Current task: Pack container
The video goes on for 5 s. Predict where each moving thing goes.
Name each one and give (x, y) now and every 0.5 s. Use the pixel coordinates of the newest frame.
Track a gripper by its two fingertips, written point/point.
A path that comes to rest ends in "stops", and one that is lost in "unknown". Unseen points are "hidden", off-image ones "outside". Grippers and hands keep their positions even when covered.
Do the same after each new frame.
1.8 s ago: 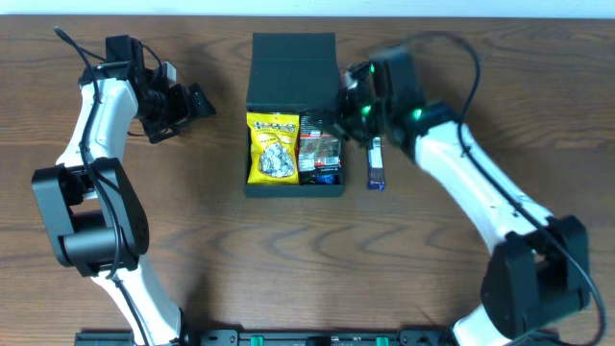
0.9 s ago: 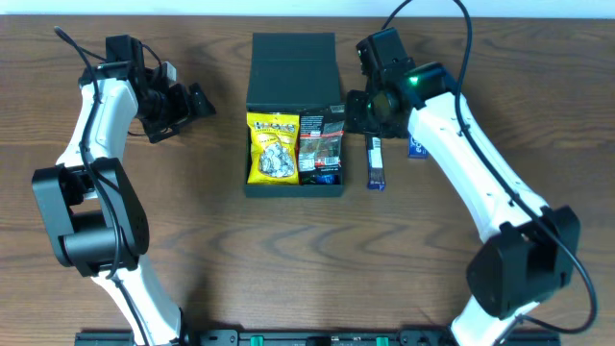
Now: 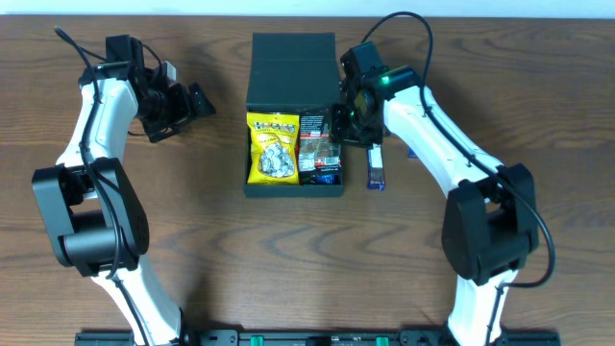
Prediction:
black snack bag: (321, 144) (319, 141) (319, 116) (291, 127) (271, 139) (280, 147) (292, 153) (294, 151) (297, 150) (301, 150) (306, 151)
robot's right gripper: (330, 139)/(344, 142) (337, 139)/(337, 139) (317, 106)/(317, 106) (277, 101)/(277, 101) (277, 128)/(277, 128) (293, 142)/(293, 142) (312, 156)/(312, 156) (317, 116)/(347, 136) (302, 127)/(302, 127) (270, 145)/(270, 145) (267, 150)/(267, 150)

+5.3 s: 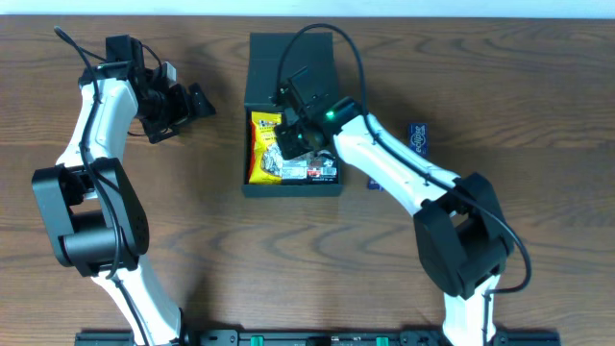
dark blue snack bar: (375, 159) (375, 159) (375, 159) (375, 159) (375, 159) (375, 159) (374, 159) (374, 156) (368, 129) (332, 133) (318, 153)
robot's right gripper: (287, 142)/(287, 142) (307, 148)/(307, 148) (308, 153)/(308, 153) (339, 103)/(361, 100) (372, 139)/(400, 138) (356, 148)/(383, 145) (359, 152)/(380, 150) (365, 154)/(377, 153) (364, 114)/(374, 113) (314, 121)/(323, 121) (314, 148)/(322, 147)

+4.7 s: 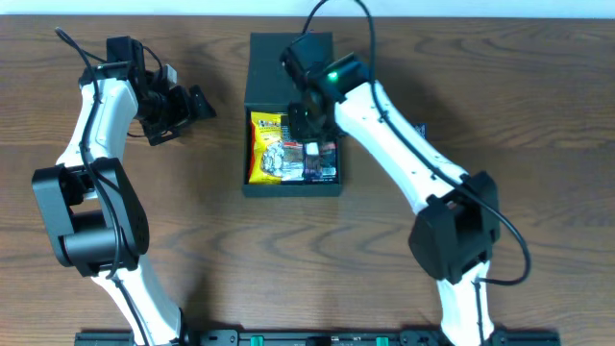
dark blue snack bar: (311, 147) (322, 157) (328, 150) stops
blue Eclipse gum pack: (417, 140) (417, 140) (417, 140) (417, 140) (417, 140) (417, 140) (416, 141) (415, 141) (388, 133) (342, 118) (314, 138)
robot's right gripper: (303, 136)/(312, 135) (319, 148)/(330, 148) (321, 140)/(339, 139) (324, 122)/(364, 120) (418, 114)/(456, 121) (403, 141)/(437, 144) (401, 144)/(430, 144) (406, 144)/(424, 144) (406, 143)/(421, 144) (344, 105)/(361, 105) (295, 144)/(311, 142)

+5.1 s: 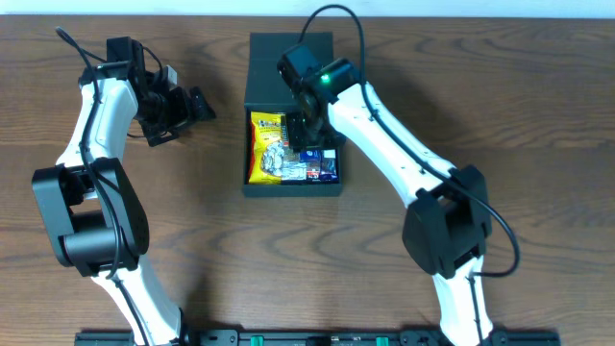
dark green box with hinged lid: (292, 115) (292, 115) (292, 115) (292, 115) (292, 115) (292, 115) (291, 111) (289, 113) (287, 127) (286, 139) (286, 145)
robot's left gripper: (179, 134)/(213, 116) (178, 134)/(214, 115) (184, 116)/(218, 96) (200, 75)/(200, 75) (226, 76)/(226, 76) (245, 84)/(246, 84) (243, 84)/(244, 84) (243, 78)/(243, 77) (251, 57)/(252, 57) (245, 51)/(245, 50) (222, 24)/(222, 25)
robot's right gripper: (298, 149)/(314, 147) (295, 154)/(323, 153) (338, 73)/(378, 73) (382, 63)/(382, 63) (368, 89)/(368, 89) (340, 99)/(340, 99) (325, 91)/(325, 91) (319, 81)/(319, 81) (318, 63)/(318, 63) (330, 75)/(330, 75) (357, 43)/(357, 43)

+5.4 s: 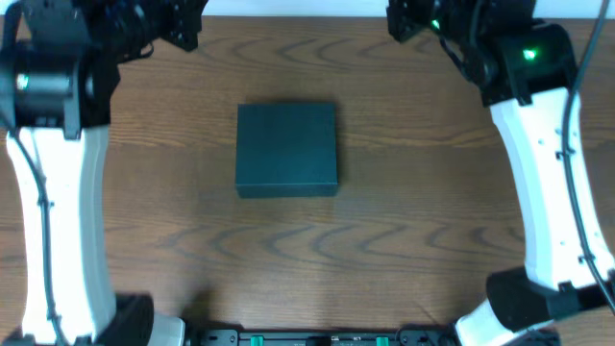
robot's left gripper: outside (182, 88)/(193, 93) (150, 113)/(220, 143) (153, 171)/(213, 186) (127, 217)/(181, 211) (126, 232)/(175, 218) stops
robot's right gripper: outside (432, 108)/(467, 83) (412, 196)/(469, 154) (414, 237)/(465, 199) (414, 238)/(465, 199) (414, 238)/(465, 200) (414, 238)/(465, 199) (414, 238)/(465, 199) (416, 239)/(468, 201) (413, 257)/(462, 231) (401, 256)/(445, 235)

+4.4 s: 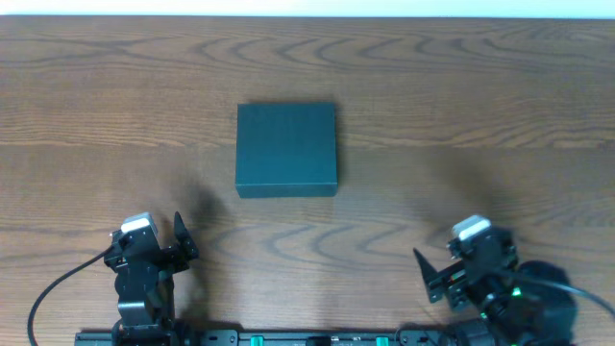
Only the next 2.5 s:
robot's right gripper: (416, 250)/(467, 222) (402, 255)/(447, 233) stops

